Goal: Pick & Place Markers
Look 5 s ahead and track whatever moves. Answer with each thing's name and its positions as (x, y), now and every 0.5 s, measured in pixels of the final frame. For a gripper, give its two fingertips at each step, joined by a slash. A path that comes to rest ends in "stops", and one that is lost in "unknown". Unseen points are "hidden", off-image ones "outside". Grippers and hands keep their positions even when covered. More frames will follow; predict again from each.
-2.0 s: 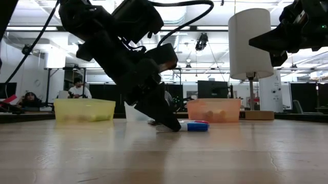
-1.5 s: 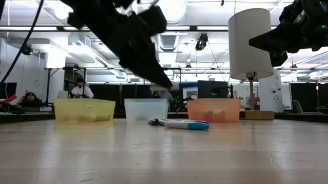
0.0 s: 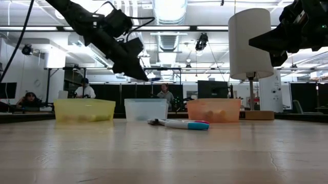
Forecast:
blue-capped marker: (146, 80) (145, 104) (145, 117) stops
teal-capped marker: (187, 125) (187, 125) (187, 125) (187, 125) (187, 125) (187, 125) (187, 122) (186, 103) (168, 90) (148, 86) (142, 94)
robot's left gripper: (145, 81)/(145, 80) (146, 105)/(147, 105) (149, 103)/(151, 103) (157, 89)/(161, 87) (173, 73)/(170, 69) (173, 107)/(172, 108) (181, 127)/(180, 129) (182, 118)/(182, 118) (162, 75)/(162, 75) (141, 90)/(142, 90) (139, 92)/(140, 92)

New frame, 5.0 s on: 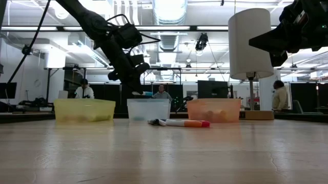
blue-capped marker: (145, 118) (141, 118) (136, 118) stops
teal-capped marker: (142, 94) (138, 111) (134, 118) stops
translucent white bin: (149, 110) (145, 109) (139, 110) stops
robot's left gripper: (139, 92)/(140, 92) (138, 102)/(140, 102) (138, 103)/(141, 103) (144, 96)/(148, 95) (172, 50)/(175, 46) (177, 41)/(179, 36) (182, 30)/(183, 23) (183, 25)/(184, 18) (187, 34)/(188, 27) (185, 66)/(184, 62) (181, 104)/(181, 104)

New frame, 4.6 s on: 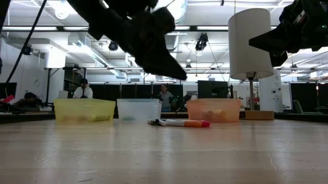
orange-capped marker: (183, 123) (183, 123) (183, 123) (183, 123) (182, 124) (184, 124) (185, 124) (186, 120) (179, 99) (166, 64) (153, 68)
robot's left gripper: (183, 75)/(182, 72) (180, 105)/(181, 105) (174, 105)/(173, 106) (172, 114)/(172, 115) (172, 118)/(171, 120) (176, 123)/(175, 126) (176, 131)/(175, 134) (177, 128)/(177, 129) (172, 101)/(172, 101) (160, 66)/(160, 66) (148, 67)/(148, 67)

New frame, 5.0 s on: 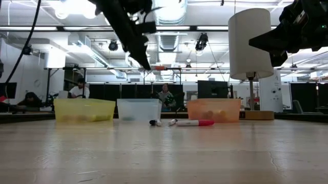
orange-capped marker: (153, 68) (147, 86) (141, 105) (139, 117) hidden hidden hidden hidden hidden hidden hidden
red-capped marker: (195, 123) (195, 123) (195, 123) (195, 123) (195, 123) (195, 123) (195, 123) (196, 123) (189, 96) (168, 93) (143, 98)
robot's left gripper: (148, 67)/(148, 67) (138, 93)/(139, 94) (135, 103)/(136, 103) (135, 103)/(138, 103) (148, 86)/(150, 86) (176, 76)/(178, 74) (188, 109)/(190, 109) (191, 124)/(192, 125) (189, 101)/(190, 101) (156, 74)/(157, 74) (141, 97)/(142, 97)

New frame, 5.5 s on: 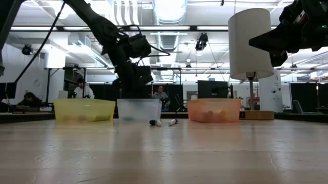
black-capped marker: (153, 122) (153, 122) (153, 122) (153, 122) (153, 122) (153, 122) (153, 122) (152, 119) (153, 84) (141, 86) (139, 104)
robot's left gripper: (140, 105)/(141, 105) (139, 103)/(143, 103) (151, 80)/(155, 78) (159, 89)/(162, 86) (144, 109)/(150, 109) (145, 114)/(151, 114) (142, 124)/(148, 125) (143, 119)/(143, 119) (149, 85)/(150, 85) (137, 83)/(138, 84) (137, 100)/(138, 100)

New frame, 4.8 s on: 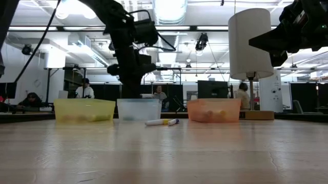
black-capped marker: (139, 96) (138, 115) hidden hidden hidden hidden hidden hidden hidden hidden hidden
yellow-capped marker: (159, 122) (159, 122) (159, 122) (159, 122) (159, 122) (159, 122) (157, 122) (155, 122) (155, 113) (150, 85) (139, 97)
robot's left gripper: (135, 94)/(136, 94) (135, 101)/(138, 101) (148, 93)/(152, 92) (154, 101)/(158, 100) (152, 105)/(156, 105) (149, 115)/(154, 115) (148, 117)/(153, 118) (143, 122)/(147, 123) (144, 122)/(145, 122) (143, 84)/(144, 84) (139, 95)/(140, 94)

